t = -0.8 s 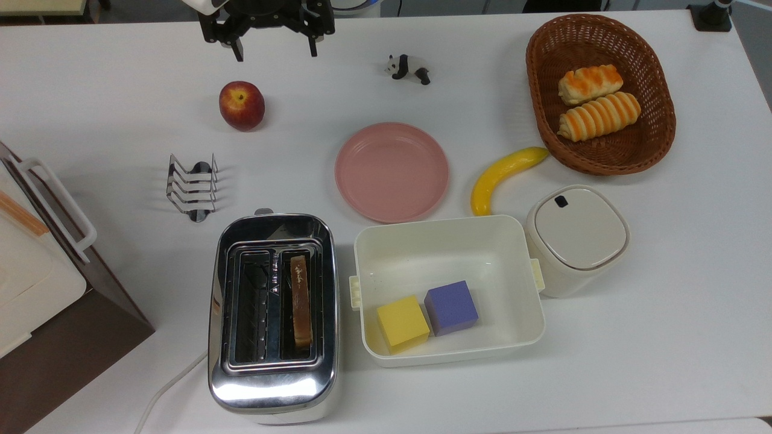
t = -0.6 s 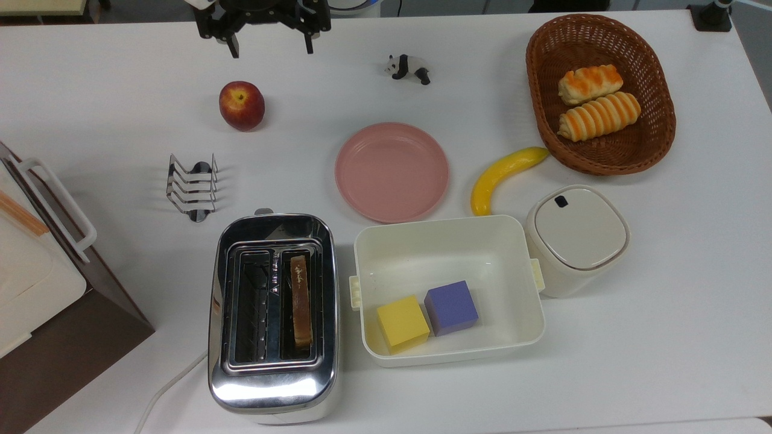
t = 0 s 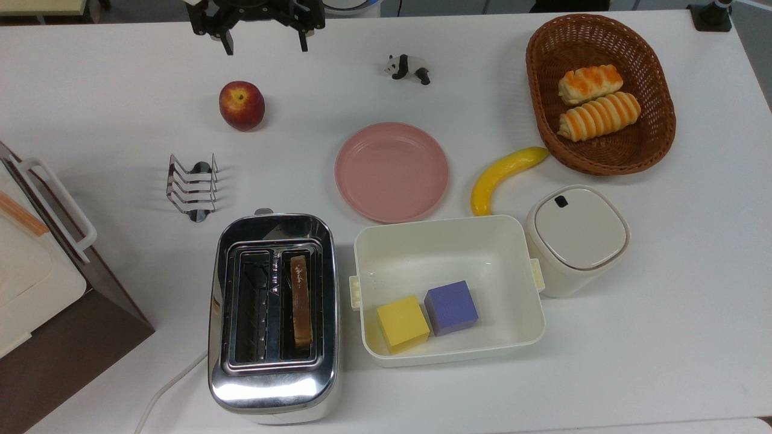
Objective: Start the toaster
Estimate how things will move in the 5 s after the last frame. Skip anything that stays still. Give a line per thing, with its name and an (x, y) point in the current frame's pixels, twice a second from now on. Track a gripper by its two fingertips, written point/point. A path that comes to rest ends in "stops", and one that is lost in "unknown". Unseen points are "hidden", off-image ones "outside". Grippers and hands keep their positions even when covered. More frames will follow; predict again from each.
gripper: (235, 50)/(302, 47) (236, 50)/(303, 47) (236, 51)/(303, 48) (237, 93)/(307, 89) (222, 184)/(295, 184) (238, 237)/(290, 239) (280, 192)/(281, 192) (272, 193)/(273, 193) (259, 207)/(260, 207) (262, 221)/(262, 221) (264, 226)/(264, 226)

